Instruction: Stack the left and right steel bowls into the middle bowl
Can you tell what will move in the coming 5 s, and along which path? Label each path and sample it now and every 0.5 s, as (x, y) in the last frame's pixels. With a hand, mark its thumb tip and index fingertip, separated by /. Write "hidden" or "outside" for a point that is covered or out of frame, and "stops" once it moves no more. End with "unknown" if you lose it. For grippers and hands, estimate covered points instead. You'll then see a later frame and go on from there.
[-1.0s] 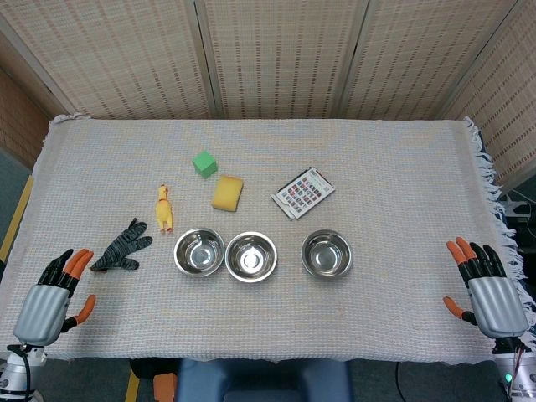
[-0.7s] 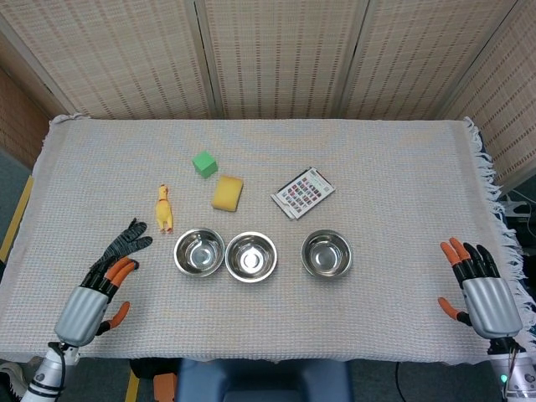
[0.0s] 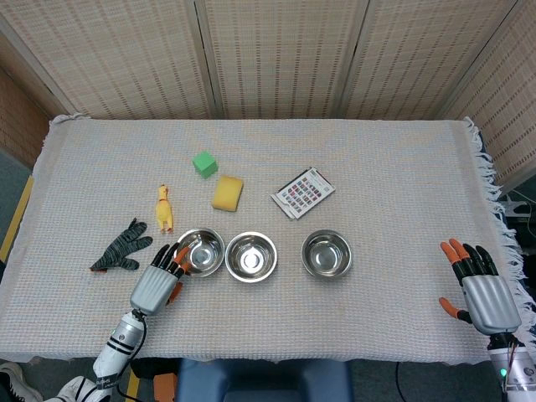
steel bowl: (199, 252) (202, 250) (235, 249) (265, 254) (257, 255) (250, 255) stops
steel bowl: (327, 254) (327, 254) (327, 254) (327, 254) (327, 254) (327, 254) (327, 254) (319, 246) (276, 242) (249, 249) (250, 253)
left robot hand: (181, 284)/(189, 265) (190, 278)/(194, 261) (224, 278)/(229, 261) (247, 279)/(257, 262) (241, 276)/(252, 258) (195, 288)/(209, 259) (156, 290)/(166, 256) (142, 286)/(150, 251) (133, 281)/(140, 245) (121, 284)/(126, 247) (108, 291)/(112, 253)
right robot hand: (441, 299)/(442, 244) (441, 298)/(443, 243) (440, 298)/(441, 243) (442, 300)/(443, 244) (438, 301)/(439, 246) (401, 305)/(392, 253) (352, 284)/(345, 261) (329, 275)/(325, 258) (288, 269)/(283, 252) (293, 270)/(283, 243) (338, 271)/(322, 224)

